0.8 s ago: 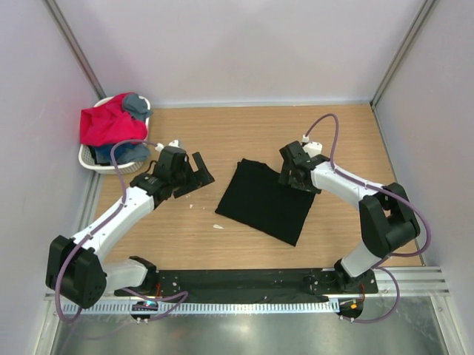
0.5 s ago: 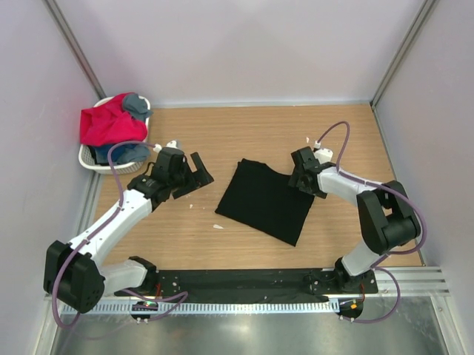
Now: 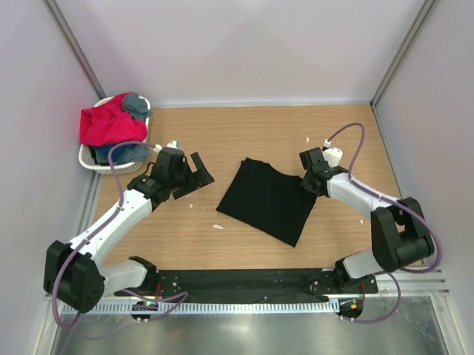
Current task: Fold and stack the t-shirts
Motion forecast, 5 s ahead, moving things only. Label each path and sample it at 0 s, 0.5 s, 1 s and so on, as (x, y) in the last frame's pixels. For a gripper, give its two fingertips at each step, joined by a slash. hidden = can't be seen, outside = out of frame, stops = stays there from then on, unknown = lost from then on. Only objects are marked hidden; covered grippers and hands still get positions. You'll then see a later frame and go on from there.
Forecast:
folded black t-shirt: (268, 203) (268, 203) (268, 203) (268, 203) (272, 192) (303, 154) (327, 141) (345, 131) (349, 130) stops
robot's left gripper: (192, 189)/(212, 179) (194, 191)/(214, 181) (194, 192)/(214, 182) (183, 192)/(206, 181) (171, 198)/(195, 186) (174, 199)/(198, 188) (178, 180)/(202, 169) (183, 170)/(206, 161) (180, 156)/(204, 148) (154, 169)/(178, 157) (156, 198)/(175, 184)
robot's right gripper: (310, 184)/(317, 187) (315, 188)/(315, 188) (321, 195)/(322, 195) (265, 169)/(290, 176) (260, 191)/(283, 196) (294, 151)/(316, 154) (321, 133)/(342, 131) (340, 131)/(361, 125) (339, 119)/(362, 115) (342, 125)/(368, 135) (336, 160)/(358, 173)

